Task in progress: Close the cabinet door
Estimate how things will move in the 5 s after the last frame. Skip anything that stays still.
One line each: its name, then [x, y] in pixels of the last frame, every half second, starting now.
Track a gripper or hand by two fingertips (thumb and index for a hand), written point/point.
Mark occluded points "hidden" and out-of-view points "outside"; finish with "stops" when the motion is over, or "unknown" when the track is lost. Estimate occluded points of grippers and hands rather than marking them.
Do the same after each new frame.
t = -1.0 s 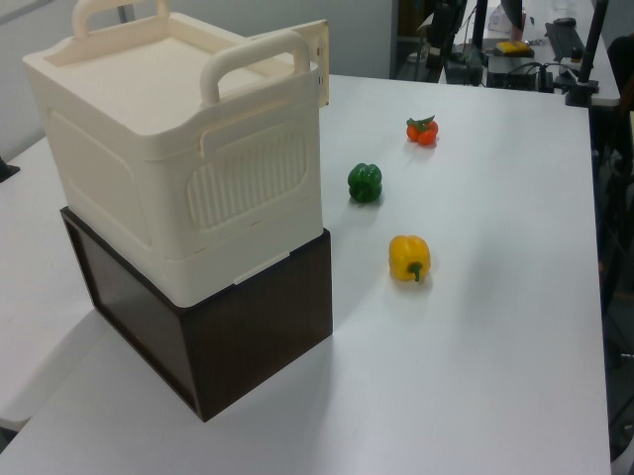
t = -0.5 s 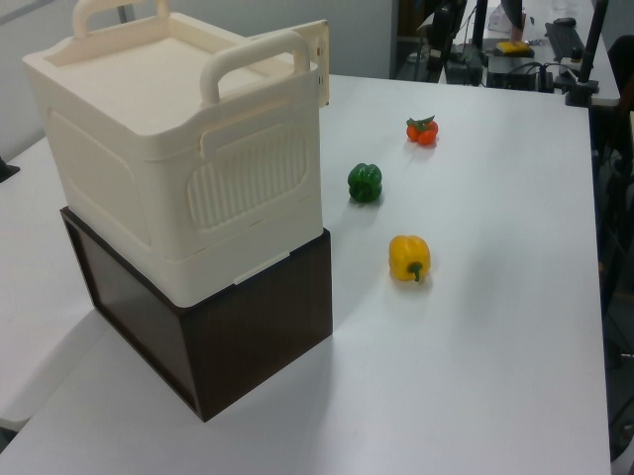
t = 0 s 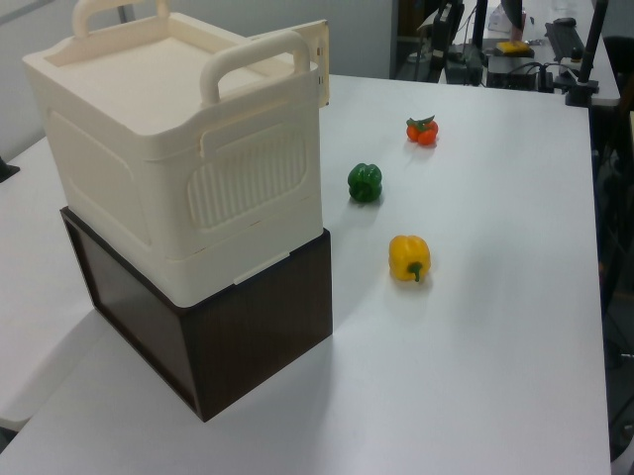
cream cabinet door: [288, 75] [288, 75] [288, 75] [288, 75] [288, 75] [288, 75] [289, 77] [291, 79] [296, 84] [299, 93] [297, 104]
human hand: outside outside outside [628, 31]/[631, 39] [621, 27]/[626, 38] [620, 30]/[625, 41] [623, 36]/[628, 47] [628, 44]/[632, 54] outside outside outside
gripper: [438, 67]/[436, 69] [426, 62]/[426, 62] [395, 37]/[395, 37] [348, 17]/[348, 17] [326, 29]/[326, 29] [315, 41]/[315, 41] [309, 44]/[308, 44] [311, 52]/[310, 52] [321, 78]/[321, 78] [323, 103]/[323, 103] [316, 121]/[316, 121]

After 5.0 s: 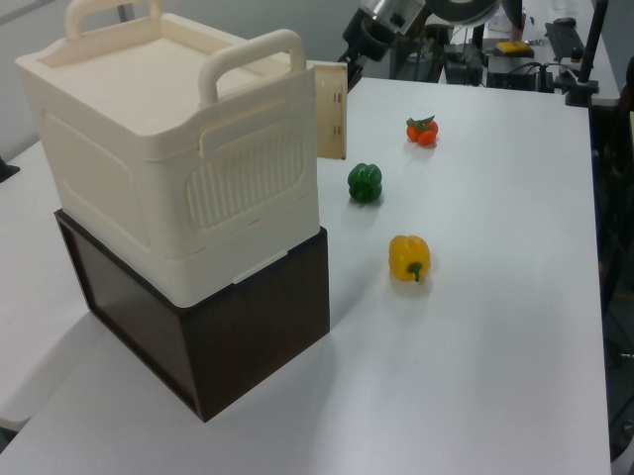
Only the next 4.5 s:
gripper: [317, 119]/[317, 119] [312, 138]/[312, 138] [300, 150]/[300, 150] [294, 162]/[294, 162] [286, 161]/[286, 161] [305, 176]/[305, 176] [388, 148]/[381, 153] [466, 96]/[448, 115] [486, 66]/[471, 84] [452, 54]/[443, 70]

